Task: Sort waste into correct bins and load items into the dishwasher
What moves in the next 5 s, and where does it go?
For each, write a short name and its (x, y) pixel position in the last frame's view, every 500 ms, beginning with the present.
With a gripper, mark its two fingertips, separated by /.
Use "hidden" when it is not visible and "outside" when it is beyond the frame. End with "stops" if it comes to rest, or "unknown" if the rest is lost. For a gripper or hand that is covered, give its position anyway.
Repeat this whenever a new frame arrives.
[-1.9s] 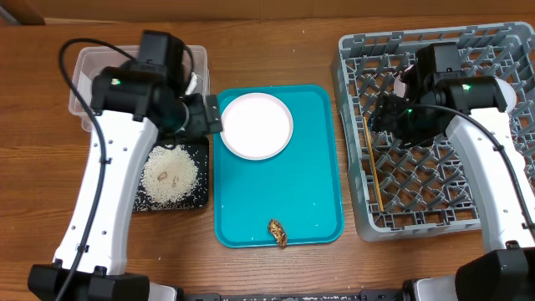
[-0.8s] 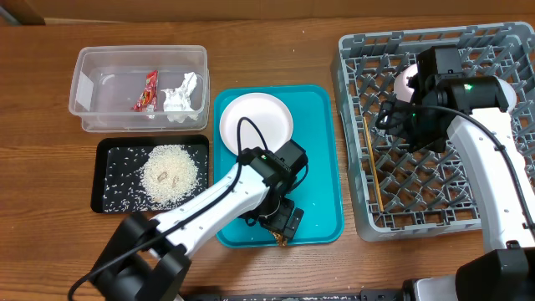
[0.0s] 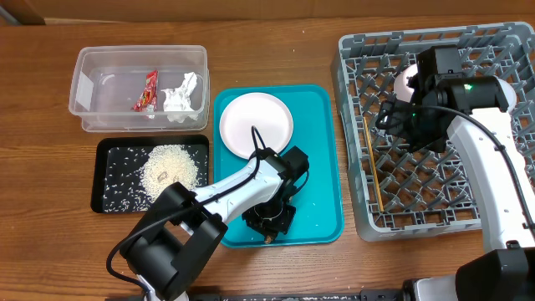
brown food scrap: (270, 232) hidden hidden hidden (136, 183) stops
pale pink plate: (256, 126) (256, 126) (256, 126) (256, 126) (256, 126) (256, 126) (256, 126) (256, 126) (256, 126) (256, 126) (266, 133)
robot's left gripper: (269, 237)/(271, 237) (243, 189)/(245, 189) (144, 155)/(145, 154) (139, 173)/(140, 172) (135, 181)/(144, 176) (131, 186)/(147, 178) (131, 155)/(167, 141) (129, 163)/(174, 147) (129, 157)/(173, 141) stops
robot's right gripper: (377, 130)/(416, 140) (377, 130)/(416, 140) (377, 130)/(416, 141) (377, 132)/(416, 142) (378, 132)/(416, 142) (377, 132)/(417, 143) (372, 115)/(413, 126) (303, 106)/(339, 104) (286, 121)/(316, 123) (281, 137)/(306, 140) (304, 146)/(311, 146)

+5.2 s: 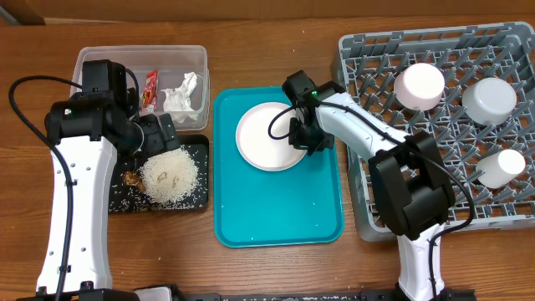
pale pink plate: (272, 136) (279, 124) (285, 112) (373, 55) (407, 53) (396, 71) (392, 71) (391, 67) stops
robot's left gripper: (130, 157)/(174, 141) (130, 157)/(173, 141) (130, 157)/(173, 141) (130, 157)/(174, 141) (130, 157)/(174, 141) (130, 157)/(174, 141) (130, 157)/(174, 141) (130, 157)/(174, 141) (129, 146)/(173, 131) (136, 175)/(179, 160) (130, 181)/(176, 169)
robot's right gripper: (306, 147)/(312, 148) (314, 156)/(314, 156) (326, 116)/(327, 116) (432, 54)/(433, 54) (441, 67)/(442, 67) (426, 79)/(426, 79) (393, 93)/(403, 94) (400, 88)/(436, 102) (369, 111)/(413, 121) (369, 116)/(413, 125) (374, 127)/(418, 135)

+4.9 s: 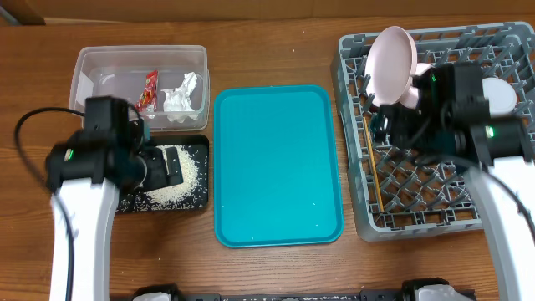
robot's left gripper: (133, 185)/(178, 172) (112, 193)/(165, 184) stops
robot's right gripper: (373, 125)/(417, 133) (382, 153)/(427, 158) (377, 154)/(421, 160) (369, 157)/(410, 164) (367, 159)/(408, 166) (367, 159)/(408, 166) (376, 154)/(420, 160) (391, 158)/(436, 161) (392, 166)/(436, 162) (387, 168)/(428, 167) (387, 168)/(427, 168)

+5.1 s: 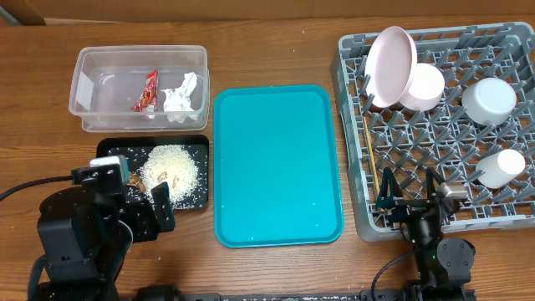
robot's left gripper: (113, 194)/(166, 186) (113, 194)/(166, 186) (114, 194)/(167, 186) (134, 194)/(184, 192) (144, 168)/(191, 171) (148, 170)/(194, 172) (152, 177)/(196, 178) stops

